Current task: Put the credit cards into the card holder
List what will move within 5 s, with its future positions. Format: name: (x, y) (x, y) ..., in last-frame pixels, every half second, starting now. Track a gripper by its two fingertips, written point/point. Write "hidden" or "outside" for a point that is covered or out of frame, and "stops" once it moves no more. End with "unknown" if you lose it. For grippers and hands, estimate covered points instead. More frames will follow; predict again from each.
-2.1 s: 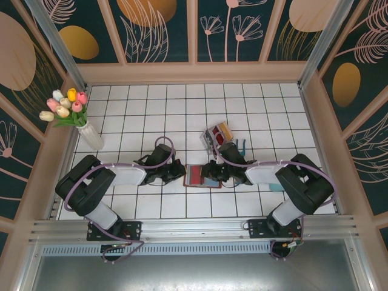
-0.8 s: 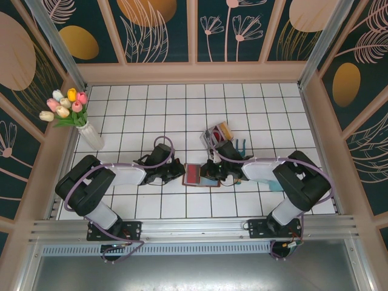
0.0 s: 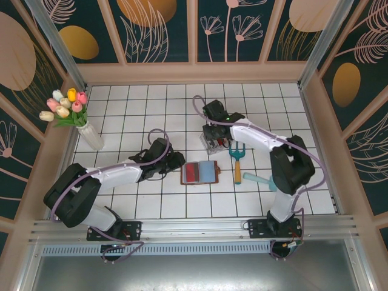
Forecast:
clear tray of cards: (216, 138) (216, 138) (216, 138) (217, 138) (222, 136) (225, 135) stops
black credit card: (208, 141) (207, 141) (207, 141) (207, 140) (207, 135) (213, 126) (206, 132) (198, 144) (192, 156) (197, 163) (195, 166)
robot's left gripper: (175, 164)/(183, 160) (178, 159)/(186, 155) (179, 159)/(186, 155) (179, 159)/(187, 155) (179, 159)/(187, 155) (182, 155)/(191, 150) (199, 137)/(202, 133) (198, 139)/(198, 138) (189, 158)/(189, 158) (194, 164)/(195, 164) (191, 167)/(191, 167)
robot's right gripper: (209, 133)/(216, 131) (210, 137)/(216, 134) (211, 136)/(217, 133) (213, 134)/(216, 132) (214, 131)/(215, 130) (214, 124)/(214, 124) (211, 130)/(212, 131) (212, 134)/(214, 135) (220, 160)/(224, 162) (231, 163)/(235, 165) (203, 159)/(207, 160)

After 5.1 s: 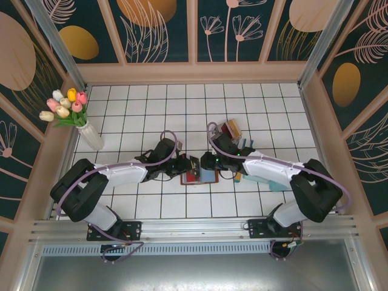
red credit card: (191, 173) (191, 173) (193, 173) (195, 172) (196, 172) (198, 172) (199, 172) (199, 173) (199, 173) (197, 173) (195, 173)
black credit card: (195, 166) (197, 168) (198, 170) (200, 169) (203, 170) (206, 170) (209, 170) (213, 170) (214, 170) (213, 171) (211, 172)
robot's left gripper: (192, 167)/(192, 167) (194, 168)/(194, 168) (195, 171)/(195, 171) (198, 170)/(199, 170) (198, 172)/(199, 172) (202, 172)/(202, 172) (207, 171)/(208, 171) (207, 172)/(210, 171) (208, 172)/(208, 172) (208, 172)/(211, 171) (199, 169)/(209, 167)
robot's right gripper: (203, 163)/(206, 163) (211, 170)/(215, 170) (213, 170)/(216, 170) (213, 168)/(216, 168) (218, 168)/(221, 169) (219, 168)/(222, 169) (219, 168)/(222, 169) (222, 168)/(225, 169) (223, 170)/(224, 170) (223, 170)/(224, 170) (226, 141)/(231, 142)

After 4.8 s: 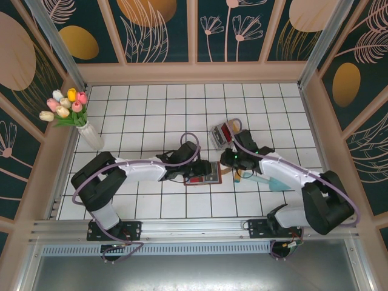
gold credit card: (235, 129) (235, 129) (235, 129) (235, 129) (236, 130) (236, 129) (236, 129) (236, 128) (235, 127) (229, 132) (223, 153)
robot's left gripper: (202, 172)/(210, 170) (198, 150)/(209, 146) (208, 135)/(218, 130) (210, 136)/(217, 132) (210, 138)/(217, 134) (210, 138)/(217, 134) (210, 138)/(217, 134) (210, 138)/(217, 134) (209, 138)/(216, 135) (198, 138)/(207, 134) (178, 166)/(187, 162)
robot's right gripper: (223, 160)/(226, 161) (236, 124)/(245, 124) (233, 123)/(244, 122) (233, 127)/(243, 126) (235, 126)/(244, 125) (236, 125)/(244, 124) (237, 124)/(242, 123) (238, 123)/(240, 122) (237, 117)/(237, 117) (231, 132)/(231, 132) (221, 157)/(221, 157)

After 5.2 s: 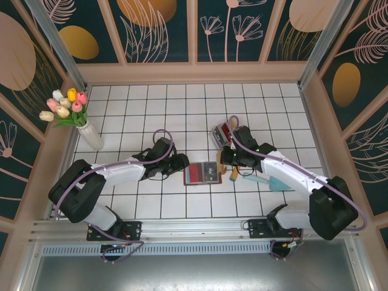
black credit card: (210, 172) (210, 172) (210, 172) (206, 171) (202, 169) hidden hidden hidden hidden hidden hidden
gold credit card: (221, 161) (221, 166) (221, 166) (215, 166) (208, 166) (208, 168) (209, 169) (210, 171) (208, 173) (206, 175) (201, 174)
robot's left gripper: (179, 167)/(187, 163) (180, 171)/(187, 167) (183, 171)/(187, 169) (185, 170)/(187, 169) (186, 170)/(189, 169) stops
robot's right gripper: (223, 158)/(223, 158) (224, 163)/(225, 163) (222, 162)/(222, 162) (219, 160)/(220, 160) (212, 161)/(212, 161) (215, 157)/(215, 157) (213, 165)/(213, 165) (213, 169)/(214, 170) (212, 170)/(212, 170) (211, 173)/(211, 173) (204, 172)/(205, 172)

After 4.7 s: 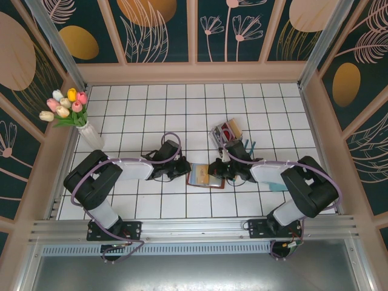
robot's right gripper: (208, 172)/(208, 172) (204, 172)/(204, 172) (206, 164)/(212, 166) (193, 164)/(202, 164) (194, 171)/(205, 170) (196, 172)/(208, 170) (198, 169)/(211, 169) (196, 170)/(208, 172) (195, 169)/(207, 172) (197, 169)/(211, 170) (203, 168)/(217, 168)

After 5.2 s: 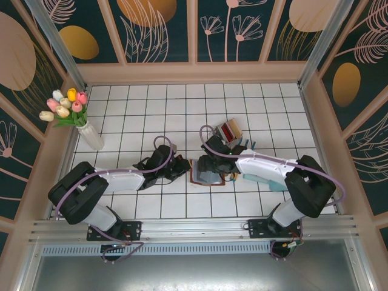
black credit card: (218, 137) (218, 137) (218, 137) (218, 137) (217, 136) (216, 136) (216, 135) (215, 133) (213, 131) (208, 143) (203, 164)
robot's left gripper: (190, 166)/(191, 166) (187, 170)/(187, 170) (179, 171)/(186, 167) (180, 155)/(189, 150) (190, 148)/(198, 144) (192, 149)/(200, 144) (193, 149)/(200, 144) (193, 149)/(201, 144) (191, 149)/(199, 144) (176, 161)/(185, 156) (172, 167)/(181, 162)
robot's right gripper: (204, 165)/(220, 166) (201, 164)/(218, 164) (220, 141)/(233, 143) (227, 125)/(233, 125) (219, 132)/(226, 130) (219, 134)/(225, 131) (221, 132)/(227, 129) (223, 129)/(226, 128) (221, 122)/(221, 122) (209, 147)/(209, 147) (207, 161)/(207, 161)

